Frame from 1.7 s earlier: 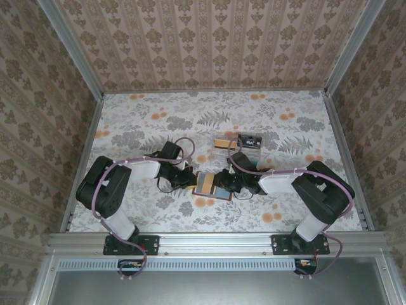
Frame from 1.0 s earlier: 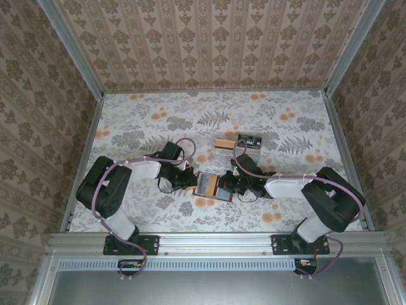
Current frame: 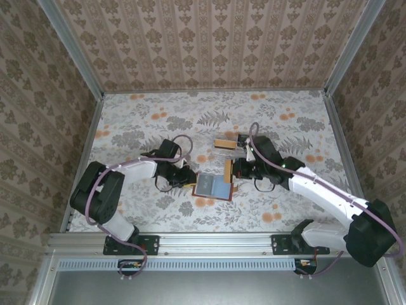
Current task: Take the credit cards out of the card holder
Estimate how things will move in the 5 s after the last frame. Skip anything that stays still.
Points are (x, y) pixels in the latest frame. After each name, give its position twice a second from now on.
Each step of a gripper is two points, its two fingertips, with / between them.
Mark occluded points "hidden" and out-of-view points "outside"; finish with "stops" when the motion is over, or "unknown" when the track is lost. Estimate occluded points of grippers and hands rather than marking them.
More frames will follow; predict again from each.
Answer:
orange credit card: (228, 171) (225, 158) (222, 146) hidden hidden hidden hidden (224, 146) stops
robot's left gripper: (193, 184)/(196, 183) (176, 168)/(190, 160) (168, 167)/(183, 157) (166, 167)/(181, 157) (165, 167)/(180, 157) (165, 167)/(180, 157) (165, 167)/(180, 157) (172, 169)/(185, 161) (191, 174)/(196, 172) (196, 180)/(200, 178) (197, 184)/(201, 182)
robot's right gripper: (233, 170)/(233, 170) (228, 145)/(229, 145) (226, 142)/(226, 142) (224, 142)/(224, 142) (224, 146)/(224, 145) (223, 148)/(224, 141) (224, 142)/(226, 135) (225, 141)/(229, 136) (230, 180)/(233, 179) (228, 186)/(230, 186) (226, 188)/(228, 187)

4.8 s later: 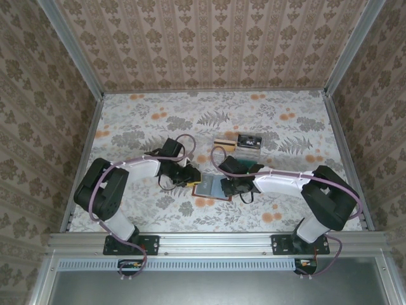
robot's left gripper: (197, 183)/(201, 181) (198, 186)/(203, 183) (201, 186)/(209, 182) (204, 185)/(211, 182) (210, 185)/(217, 182) (221, 183)/(228, 181) (213, 182)/(220, 180) (211, 183)/(217, 181) (226, 187)/(232, 186) (218, 180)/(224, 179) (202, 184)/(202, 184)
robot's right gripper: (227, 188)/(229, 187) (226, 189)/(228, 188) (225, 189)/(228, 188) (225, 189)/(228, 188) (227, 188)/(231, 188) (241, 180)/(245, 180) (237, 180)/(242, 180) (228, 176)/(233, 176) (242, 181)/(247, 181) (239, 184)/(244, 184) (219, 180)/(223, 180)

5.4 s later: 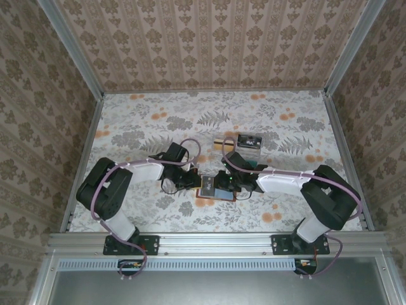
black credit card: (208, 186) (208, 186) (208, 185) (210, 185) (212, 185) (217, 184) (228, 183) (238, 174) (242, 152) hidden hidden
robot's left gripper: (201, 187)/(201, 187) (201, 186)/(201, 186) (201, 186)/(201, 186) (201, 186)/(201, 186) (201, 187)/(201, 187) (201, 187)/(201, 187) (201, 187)/(201, 187) (198, 185)/(202, 184) (191, 169)/(202, 166) (185, 167)/(199, 162) (181, 167)/(197, 161)
robot's right gripper: (215, 184)/(217, 185) (215, 186)/(218, 187) (215, 186)/(215, 186) (219, 184)/(220, 185) (215, 184)/(217, 185) (223, 183)/(223, 183) (234, 183)/(234, 183) (241, 172)/(241, 172) (245, 149)/(245, 149) (245, 143)/(245, 142) (248, 143)/(248, 142)

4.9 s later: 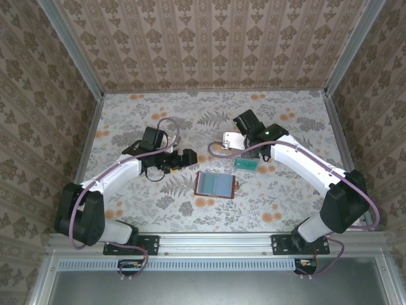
robot's left gripper: (181, 167)/(197, 161) (180, 167)/(196, 161) (179, 168)/(195, 162) (178, 170)/(194, 164) (178, 170)/(193, 164) (178, 170)/(193, 164) (178, 171)/(193, 165) (178, 172)/(193, 166) (190, 178)/(198, 175) (196, 183)/(201, 181) (197, 186)/(202, 185)
robot's right gripper: (247, 143)/(247, 143) (250, 142)/(250, 141) (250, 142)/(250, 141) (248, 142)/(248, 142) (249, 143)/(250, 138) (251, 137)/(253, 131) (252, 136)/(255, 129) (251, 135)/(256, 129) (234, 174)/(237, 172) (230, 191)/(233, 190) (229, 191)/(232, 191)

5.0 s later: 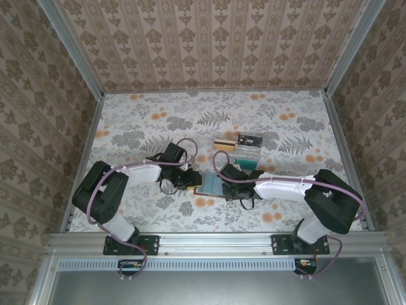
robot's left gripper: (197, 186)/(202, 185) (201, 186)/(207, 184) (197, 181)/(204, 180) (198, 185)/(205, 183) (198, 186)/(205, 184) (202, 185)/(211, 182) (202, 184)/(217, 179) (203, 184)/(218, 179) (198, 179)/(212, 174) (200, 179)/(200, 179) (199, 182)/(199, 182)
robot's right gripper: (229, 191)/(232, 191) (228, 191)/(231, 191) (228, 191)/(231, 191) (228, 191)/(231, 191) (228, 191)/(231, 191) (228, 191)/(230, 191) (227, 191)/(230, 191) (229, 186)/(235, 185) (223, 180)/(229, 180) (214, 177)/(216, 178) (213, 180)/(215, 181)

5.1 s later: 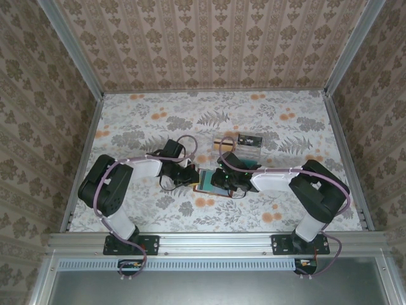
teal credit card: (206, 180) (206, 180) (206, 180) (208, 180) (210, 181) (211, 181) (215, 182) stops
robot's right gripper: (213, 181)/(215, 182) (211, 181)/(214, 182) (212, 181)/(212, 181) (217, 182)/(218, 182) (215, 182)/(217, 183) (217, 182)/(217, 182) (223, 182)/(223, 182) (224, 182)/(224, 182) (223, 182)/(223, 182) (223, 182)/(223, 182) (220, 181)/(224, 182)

